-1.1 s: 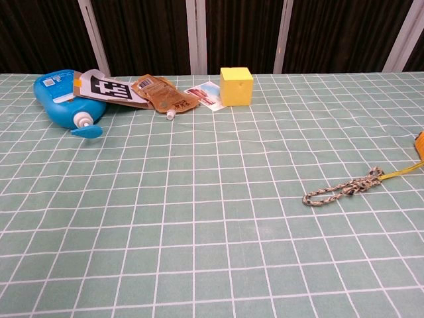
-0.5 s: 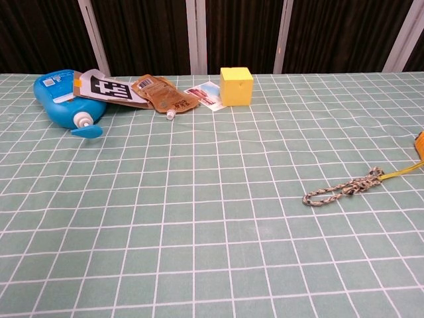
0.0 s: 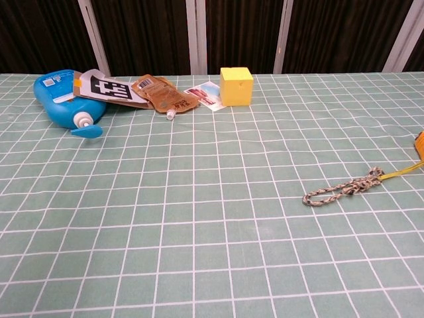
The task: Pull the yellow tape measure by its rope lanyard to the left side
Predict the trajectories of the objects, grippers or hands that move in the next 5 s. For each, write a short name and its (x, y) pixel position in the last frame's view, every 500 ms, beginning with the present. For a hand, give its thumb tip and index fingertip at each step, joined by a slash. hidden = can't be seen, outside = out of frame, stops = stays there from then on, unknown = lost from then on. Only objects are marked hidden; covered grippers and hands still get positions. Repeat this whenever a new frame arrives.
braided rope lanyard: (346, 187) (346, 187) (346, 187) (346, 187) (346, 187) (346, 187) (346, 187) (346, 187) (346, 187) (345, 188) (342, 177)
five-fingered robot hand: outside outside (54, 169)/(95, 116) (174, 164)/(200, 131) (239, 177)/(258, 152) (281, 189)/(293, 170) (295, 197)/(304, 183) (301, 207)/(309, 195) (302, 205)/(307, 199) (303, 207)/(307, 201) (297, 187)/(300, 183)

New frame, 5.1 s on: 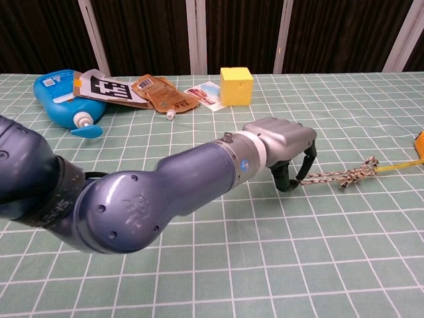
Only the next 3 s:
yellow tape measure: (423, 148) (398, 153) (346, 158) (260, 161) (166, 163) (126, 163) (115, 163)
braided rope lanyard: (342, 175) (296, 146) (235, 124) (141, 107) (42, 95) (8, 139) (0, 173)
five-fingered robot hand: (296, 184)/(299, 180) (248, 141)/(251, 137) (182, 106)/(186, 101) (83, 77)/(86, 72) (1, 58)/(3, 52) outside outside

